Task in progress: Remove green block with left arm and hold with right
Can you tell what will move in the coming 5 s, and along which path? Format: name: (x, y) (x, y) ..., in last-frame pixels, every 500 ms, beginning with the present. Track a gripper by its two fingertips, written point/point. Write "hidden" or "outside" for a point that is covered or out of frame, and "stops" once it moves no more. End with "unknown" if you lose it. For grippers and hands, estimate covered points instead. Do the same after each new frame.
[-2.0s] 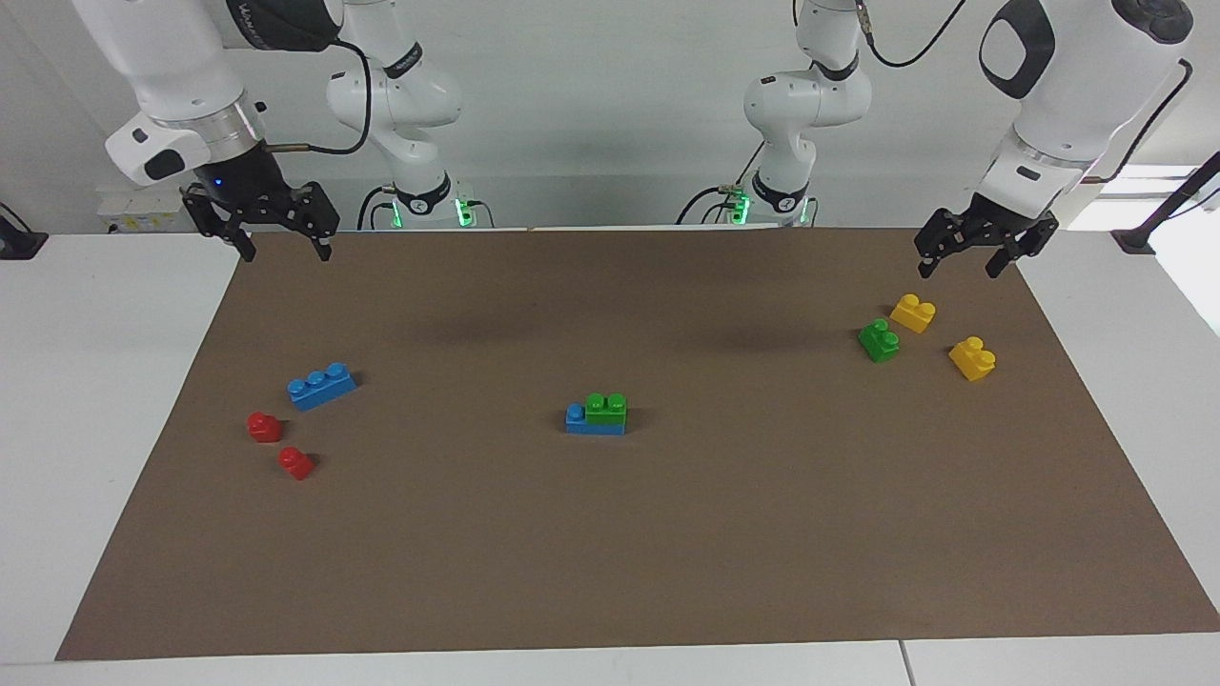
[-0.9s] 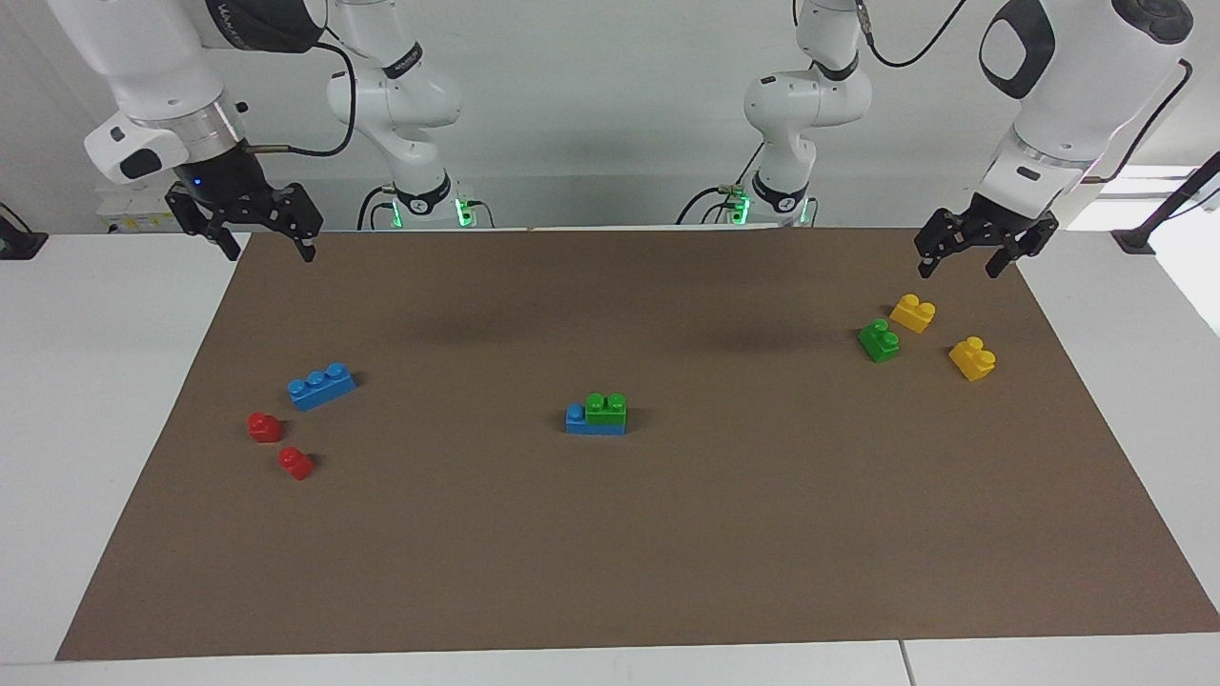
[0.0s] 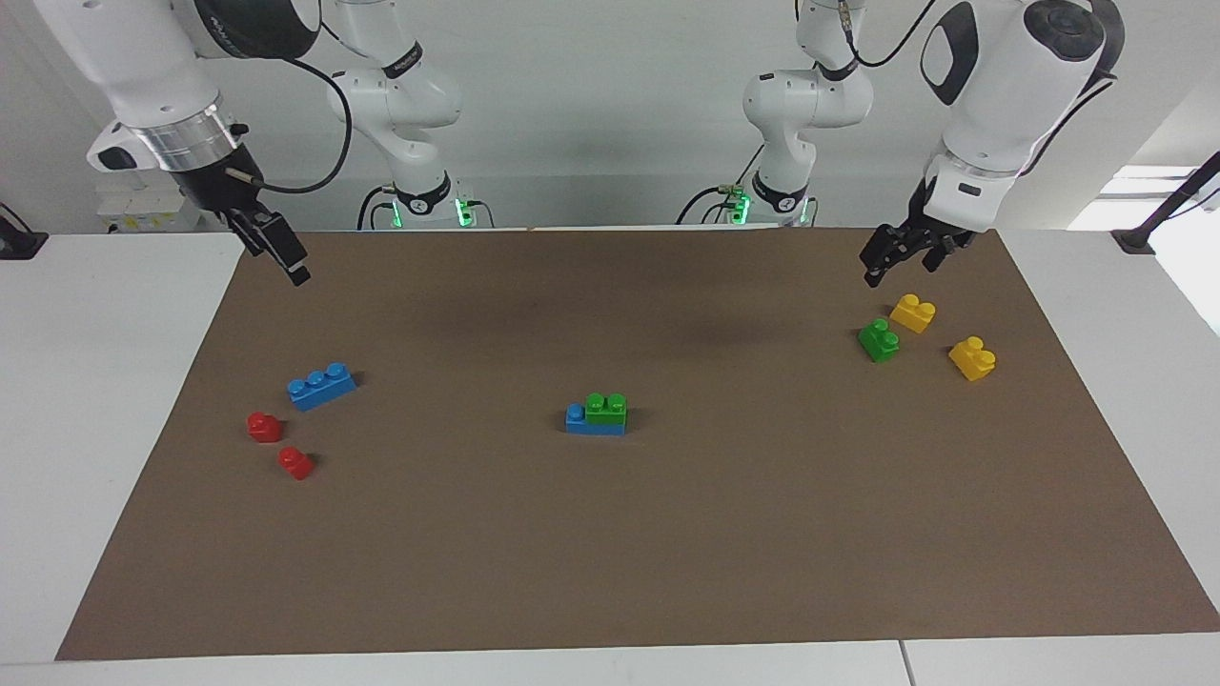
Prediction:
robot's left gripper: (877, 282)/(931, 268) (814, 294)/(852, 265) (777, 295)/(797, 258) (727, 295)/(730, 253) (662, 335)/(658, 292) (643, 371)/(635, 327) (630, 409)/(619, 363) (628, 426)/(616, 380) stops
robot's right gripper: (258, 254)/(299, 279) (345, 241)/(352, 282) (404, 269)/(405, 317) (442, 316)/(441, 367) (487, 347)/(486, 397) (524, 360)/(523, 408) (534, 370)/(532, 418) (555, 389)/(553, 436) (577, 396)/(576, 441) (575, 407)/(572, 451) (579, 409)/(576, 448)

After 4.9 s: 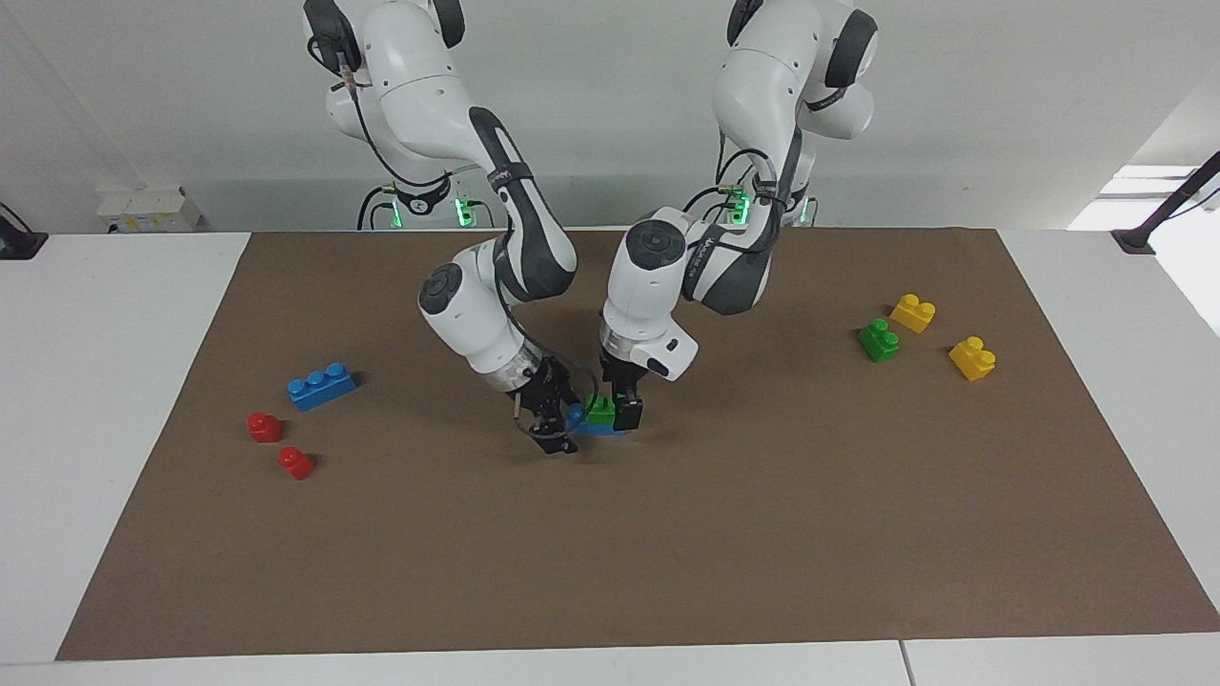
green block: (606, 412) (606, 414) (606, 415) (608, 415) (608, 413) (624, 405) (691, 380) (726, 385) (782, 389) (830, 392) (870, 397)
long blue block: (597, 421) (599, 425) (600, 429) (600, 429) (600, 429) (600, 429) (582, 430) (502, 433) (418, 434) (385, 430) (369, 428)
robot's left gripper: (620, 428)/(608, 383) (620, 428)/(609, 383) (620, 428)/(608, 383) (620, 428)/(611, 395) (620, 426)/(615, 409) (637, 411)/(631, 394) (706, 392)/(698, 375) (750, 400)/(745, 382) (798, 404)/(796, 386) (853, 406)/(852, 389) (882, 410)/(884, 394)
robot's right gripper: (578, 409)/(576, 449) (580, 418)/(579, 444) (585, 423)/(584, 438) (585, 423)/(585, 438) (585, 423)/(585, 438) (586, 424)/(585, 439) (581, 423)/(580, 439) (463, 431)/(464, 447) (393, 431)/(393, 447) (364, 427)/(363, 444) (354, 425)/(353, 441)

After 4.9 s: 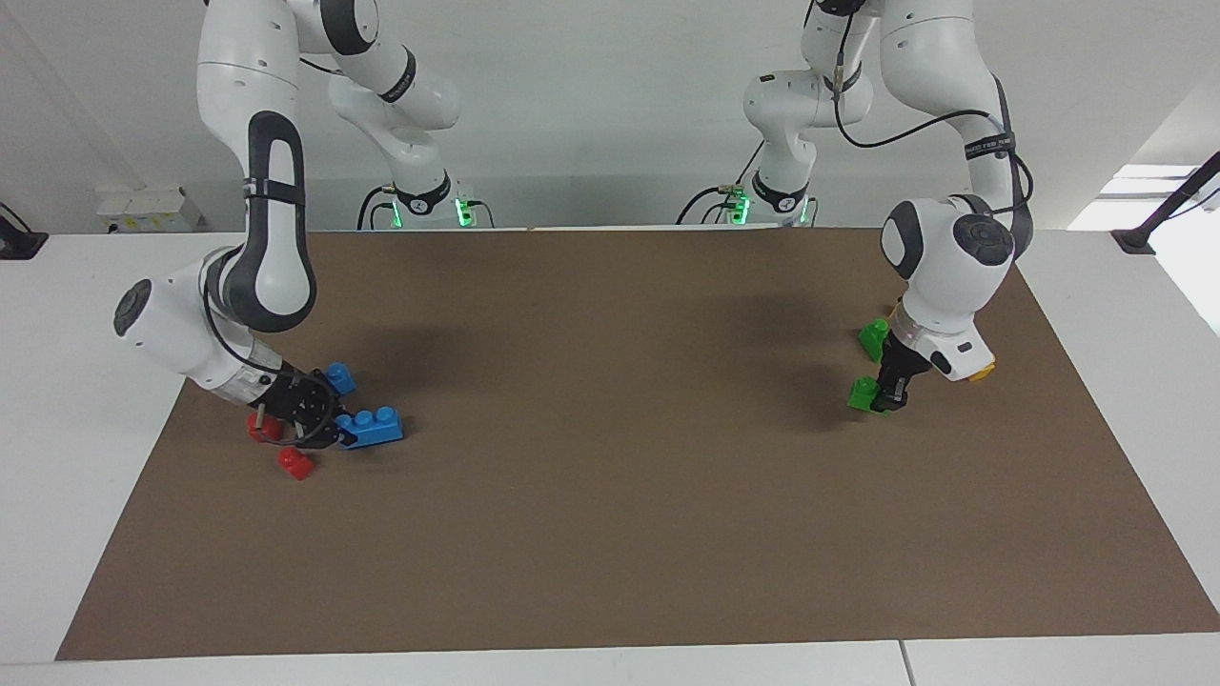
green block: (867, 394) (887, 410) (892, 417) stops
robot's left gripper: (878, 409)/(879, 393) (898, 424)/(901, 409) (906, 433)/(908, 418) (907, 434)/(910, 420) (905, 440)/(910, 411) (918, 440)/(925, 401) (923, 405)/(950, 372) (931, 354)/(983, 338) (919, 291)/(980, 283) (917, 261)/(980, 257) (914, 250)/(978, 247)
robot's right gripper: (354, 425)/(353, 441) (351, 424)/(350, 440) (351, 424)/(350, 440) (348, 416)/(347, 448) (346, 408)/(345, 444) (321, 381)/(325, 419) (269, 361)/(309, 385) (248, 336)/(310, 341) (246, 331)/(310, 335) (236, 329)/(303, 331) (241, 311)/(309, 313)

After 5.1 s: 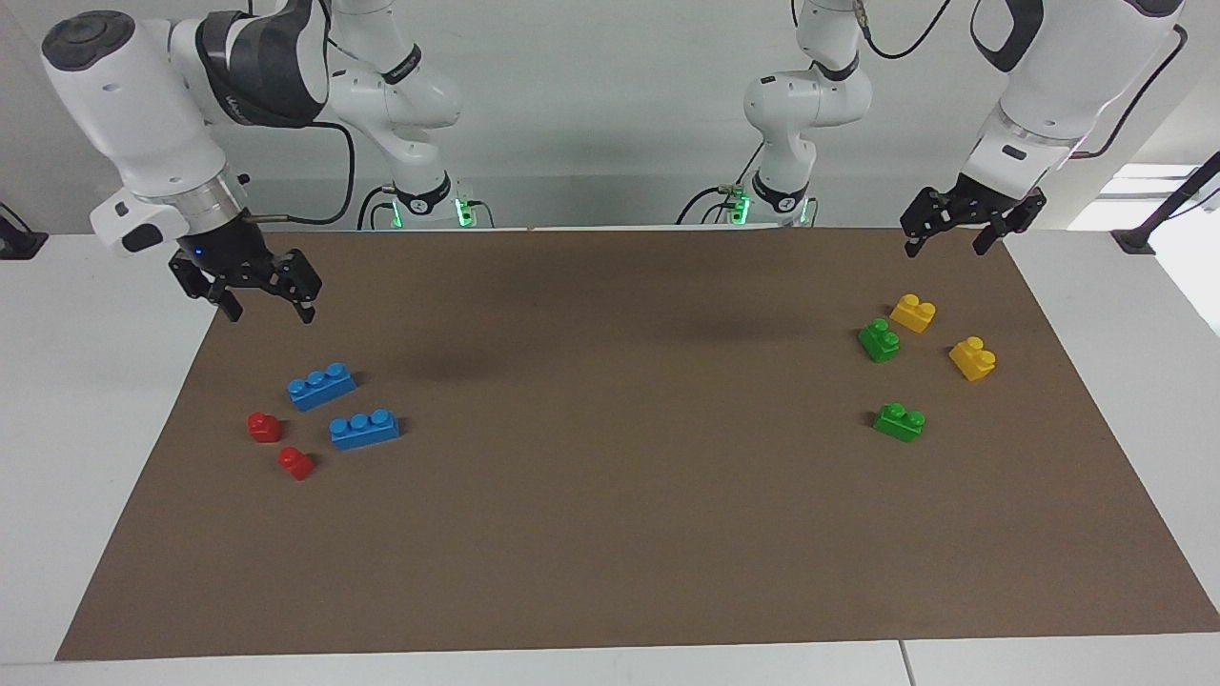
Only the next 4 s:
robot's right gripper: (240, 307)/(308, 308) (231, 286)/(301, 288) (235, 285)/(306, 285) (232, 276)/(304, 276) (240, 272)/(313, 271) (230, 264)/(302, 264) stops

